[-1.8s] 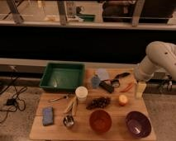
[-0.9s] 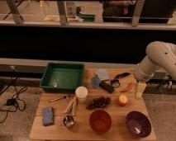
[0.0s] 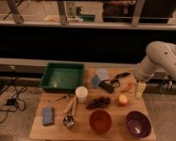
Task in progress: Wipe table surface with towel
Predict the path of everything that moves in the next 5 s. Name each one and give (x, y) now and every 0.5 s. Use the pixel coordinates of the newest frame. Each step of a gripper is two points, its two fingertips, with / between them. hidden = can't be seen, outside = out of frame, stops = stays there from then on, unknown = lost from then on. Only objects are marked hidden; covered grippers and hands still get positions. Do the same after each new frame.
robot's right gripper: (135, 96)/(126, 74) (135, 96)/(126, 74) (133, 95)/(125, 73) (128, 93)/(119, 72) (122, 94)/(115, 71) (117, 94)/(111, 72) (116, 94)/(110, 72) (109, 94)/(103, 73) (107, 89)/(100, 69) stops

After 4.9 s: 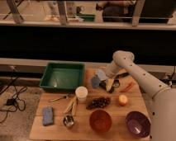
robot's right gripper: (106, 88)/(99, 70) (106, 83)/(99, 66) (107, 79)/(100, 63) (109, 81)/(101, 64) (109, 80)/(99, 64) (104, 80)/(101, 64) (103, 81)/(102, 65) (102, 78)/(101, 68) stops

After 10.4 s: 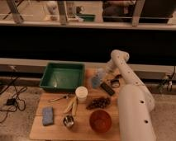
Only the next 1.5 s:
robot's right gripper: (103, 80)/(102, 71) (102, 76)/(102, 74) stops

